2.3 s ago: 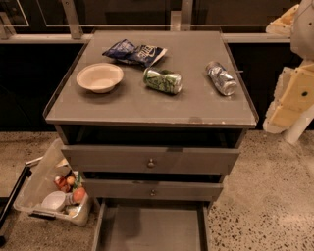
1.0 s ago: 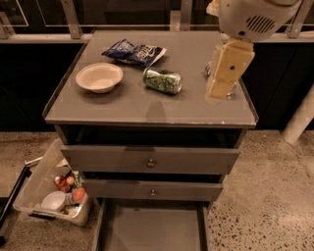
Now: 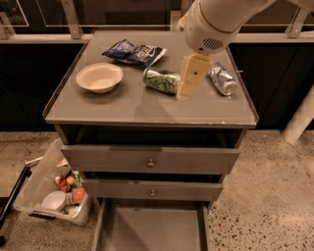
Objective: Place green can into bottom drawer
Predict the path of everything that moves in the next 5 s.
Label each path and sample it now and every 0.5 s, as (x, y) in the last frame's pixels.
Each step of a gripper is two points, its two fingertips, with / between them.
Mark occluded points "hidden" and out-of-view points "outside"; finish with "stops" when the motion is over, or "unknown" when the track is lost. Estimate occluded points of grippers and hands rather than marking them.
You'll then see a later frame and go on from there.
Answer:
green can: (162, 81) (162, 81) (162, 81) (162, 81) (162, 81) (162, 81) (162, 81) (157, 82) (152, 83) (145, 81) (132, 71)
white paper bowl: (100, 77) (100, 77) (100, 77) (100, 77) (100, 77) (100, 77) (100, 77) (100, 77) (100, 77) (98, 76) (91, 73)
robot gripper: (182, 98)/(179, 23) (179, 91)/(176, 22) (174, 86)/(171, 24) (172, 90)/(170, 32) (171, 95)/(171, 43) (171, 101)/(173, 53) (167, 105)/(171, 60) (165, 101)/(168, 65) (163, 96)/(166, 70) (161, 91)/(164, 75) (161, 86)/(163, 77)

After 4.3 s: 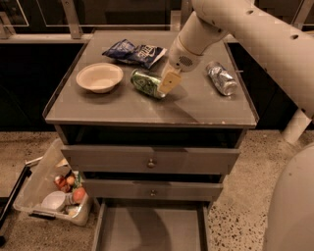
green can: (149, 84) (136, 74) (135, 72) (140, 74) (142, 74) (143, 73) (143, 73) (142, 74) (142, 74) stops
white paper bowl: (100, 77) (93, 74) (91, 72) stops
robot gripper: (161, 93)/(164, 74) (161, 88)/(164, 77) (161, 90)/(164, 75) (161, 95)/(165, 70) (160, 97)/(163, 64) (157, 98)/(161, 58) (151, 96)/(157, 54) (145, 94)/(152, 53) (144, 91)/(150, 60) (144, 87)/(149, 65) (145, 85)/(149, 66)

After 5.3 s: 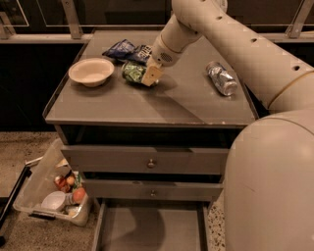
green can: (140, 74) (143, 74) (156, 70) (177, 69) (199, 77) (202, 101) (206, 125) (197, 155) (193, 165) (190, 177) (191, 189)
robot gripper: (146, 84)/(149, 66) (149, 83)/(153, 65) (162, 79)/(166, 60) (184, 82)/(188, 60) (207, 92)/(210, 66) (210, 118)/(213, 89) (212, 143)/(216, 112) (203, 173)/(208, 143) (199, 182)/(203, 153) (195, 193)/(200, 166) (195, 204)/(200, 179)

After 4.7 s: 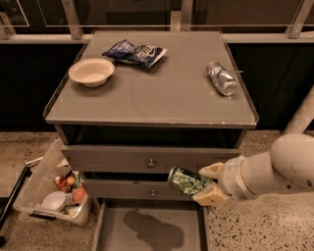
green can: (190, 182) (192, 192) (193, 200) (191, 206) (187, 208) (183, 213) (180, 216) (176, 218) (174, 220) (172, 223) (169, 229)
robot gripper: (195, 198)/(200, 172) (195, 207)/(200, 183) (196, 215)/(201, 191) (194, 220)/(199, 197) (190, 222)/(195, 200) (185, 226)/(191, 205) (181, 229)/(187, 208) (178, 230)/(183, 211) (176, 232)/(182, 212) (174, 235)/(180, 215) (171, 242)/(177, 222)

